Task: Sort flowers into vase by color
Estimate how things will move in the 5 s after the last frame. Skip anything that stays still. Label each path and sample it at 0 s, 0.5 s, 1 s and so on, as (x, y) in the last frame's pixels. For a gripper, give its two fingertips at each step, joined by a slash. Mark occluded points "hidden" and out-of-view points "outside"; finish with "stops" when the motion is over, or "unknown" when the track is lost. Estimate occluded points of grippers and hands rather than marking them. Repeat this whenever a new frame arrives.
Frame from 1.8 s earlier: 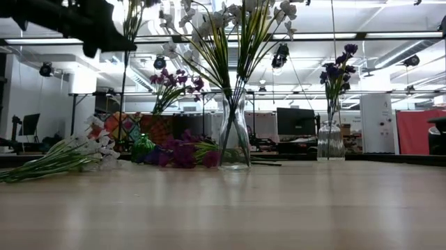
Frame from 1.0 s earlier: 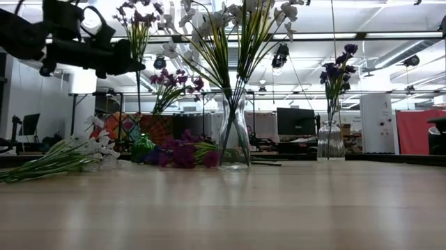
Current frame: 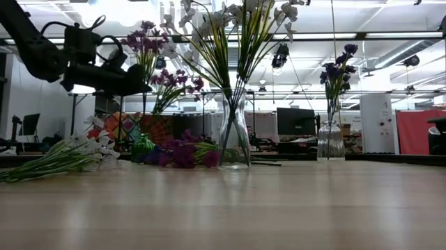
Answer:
magenta flower bunch: (145, 67) (145, 67) (145, 68) (147, 73) (154, 77) (167, 85) stops
robot's left gripper: (150, 89)/(150, 89) (150, 86)/(150, 86) (149, 89)/(150, 89) (149, 92)/(150, 92) (147, 99)/(152, 97) (144, 102)/(153, 99) (153, 90)/(156, 89) (156, 84)/(161, 85) (163, 90)/(168, 90) (162, 91)/(165, 91) (163, 91)/(164, 91)

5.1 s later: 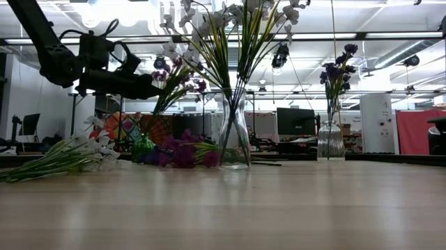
magenta flower bunch: (167, 84) (169, 77) (162, 65) (156, 54) (157, 67) (157, 67) (160, 68) (153, 45) (130, 8) (111, 6) (124, 14)
robot's left gripper: (163, 91)/(164, 91) (161, 84)/(161, 84) (153, 73)/(153, 73) (148, 67)/(148, 67) (149, 76)/(149, 76) (149, 77)/(149, 77) (153, 82)/(153, 82) (147, 63)/(147, 63) (124, 14)/(124, 14) outside outside

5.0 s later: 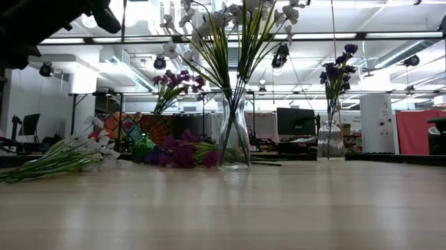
magenta flower bunch: (124, 14) (150, 14) (178, 11) (176, 12) (185, 14) (195, 16) (195, 16) (168, 19) (148, 21) (140, 22) (142, 37)
robot's left gripper: outside outside outside outside outside outside outside outside (140, 6)/(140, 6) (146, 36)/(146, 36) (147, 54)/(147, 54)

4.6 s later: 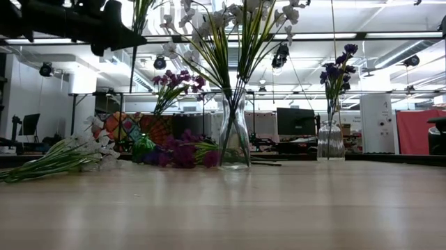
magenta flower bunch: (139, 22) (143, 41) (148, 59) (150, 64) (150, 65) (151, 66) (154, 78) (155, 85) (154, 89) stops
robot's left gripper: (146, 40)/(146, 40) (149, 58)/(149, 58) (153, 78)/(153, 78) (154, 89)/(154, 89) (154, 93)/(154, 93) (154, 88)/(154, 88) (155, 100)/(155, 100) (156, 105)/(156, 105) (156, 106)/(157, 105) (146, 104)/(151, 102) (147, 69)/(148, 62)

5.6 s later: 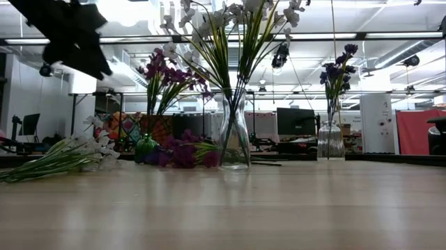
robot's left gripper: (104, 78)/(111, 75) (116, 76)/(120, 73) (149, 91)/(153, 89) (151, 97)/(156, 98) (140, 80)/(144, 80) (127, 61)/(129, 56) (121, 62)/(123, 55) (122, 65)/(125, 59) stops
robot's right gripper: outside outside outside outside outside (282, 64)/(282, 64) (276, 93)/(276, 91) (276, 101)/(277, 100) (264, 97)/(266, 97) (253, 122)/(256, 121) (244, 141)/(247, 139)

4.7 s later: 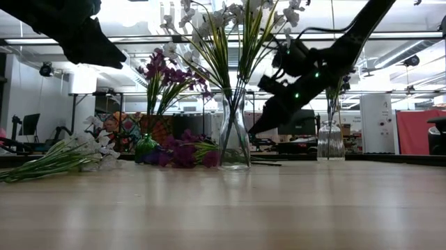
magenta flower bunch: (206, 152) (206, 152) (206, 152) (206, 152) (204, 153) (199, 152) (193, 152) (196, 142) (204, 126) (216, 98) (230, 64)
dark purple flower bunch: (195, 155) (195, 155) (195, 155) (195, 155) (195, 155) (191, 155) (186, 155) stops
robot's right gripper: (249, 131)/(252, 130) (240, 144)/(242, 142) (235, 147)/(239, 143) (235, 148)/(238, 145) (238, 153)/(240, 149) (233, 157)/(235, 154) (233, 158)/(234, 158) (231, 153)/(231, 153) (234, 125)/(234, 125) (248, 91)/(248, 91) (267, 44)/(267, 44)

